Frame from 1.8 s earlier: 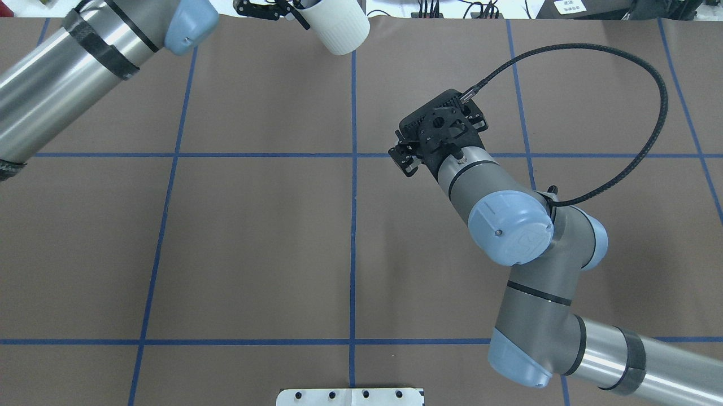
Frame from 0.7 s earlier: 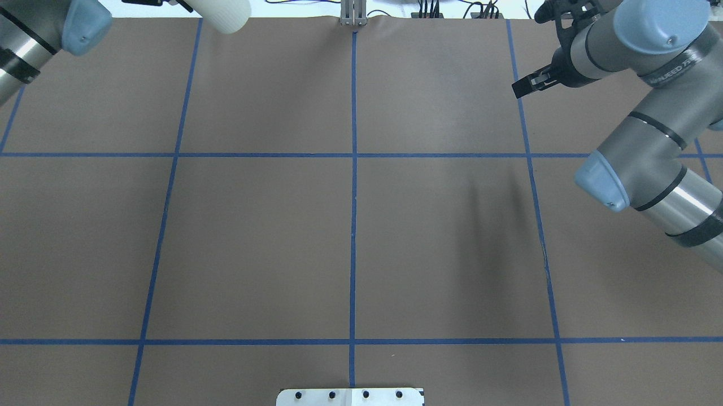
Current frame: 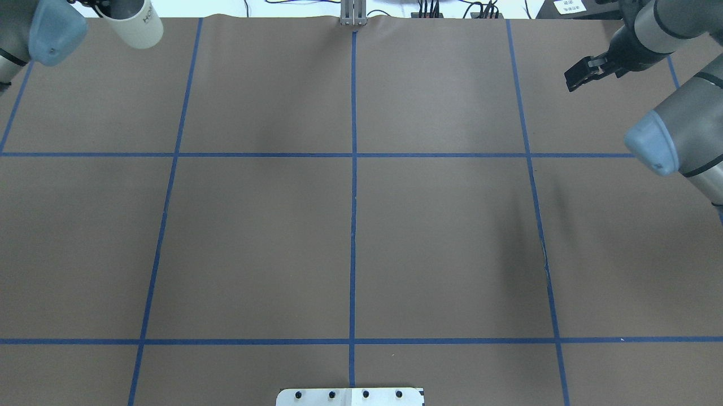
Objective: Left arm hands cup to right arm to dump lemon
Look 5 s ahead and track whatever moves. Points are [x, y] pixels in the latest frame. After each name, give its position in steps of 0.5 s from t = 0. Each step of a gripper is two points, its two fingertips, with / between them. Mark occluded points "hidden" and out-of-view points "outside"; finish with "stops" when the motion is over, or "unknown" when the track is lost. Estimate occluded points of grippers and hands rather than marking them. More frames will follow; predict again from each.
white mug: [133, 19] [67, 101] [54, 142] [50, 172] [56, 182] [62, 193] [66, 198] stops
robot's left gripper: [91, 14]/[94, 14] [20, 100]/[22, 100] outside/[1, 163] [2, 176]/[5, 176] [19, 193]/[21, 193] [18, 207]/[32, 205] outside/[24, 196] outside outside outside outside
robot's right gripper: [570, 88]/[614, 75] [615, 98]/[659, 85] [660, 111]/[700, 102] [676, 117]/[715, 112] [684, 115]/[722, 112] [692, 115]/outside outside outside outside outside outside

